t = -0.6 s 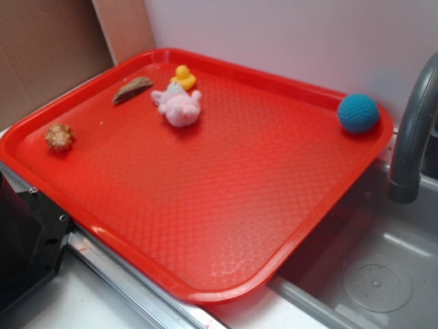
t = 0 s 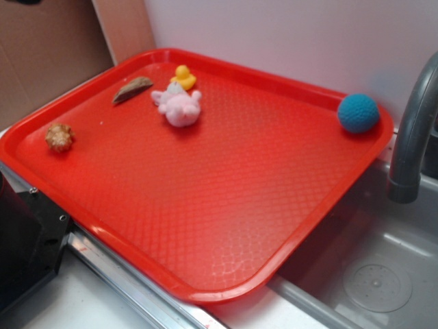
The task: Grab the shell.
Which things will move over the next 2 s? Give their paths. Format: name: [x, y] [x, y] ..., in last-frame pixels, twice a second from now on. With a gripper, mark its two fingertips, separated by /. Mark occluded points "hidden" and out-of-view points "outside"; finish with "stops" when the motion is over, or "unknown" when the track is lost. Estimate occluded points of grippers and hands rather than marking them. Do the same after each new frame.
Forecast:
brown spiky shell: [60, 137] [60, 137] [60, 137] [69, 132] [76, 121]
black robot gripper: outside [13, 53]/[49, 54] [31, 120]/[73, 117] [52, 136]/[86, 134] [60, 130]/[88, 130]

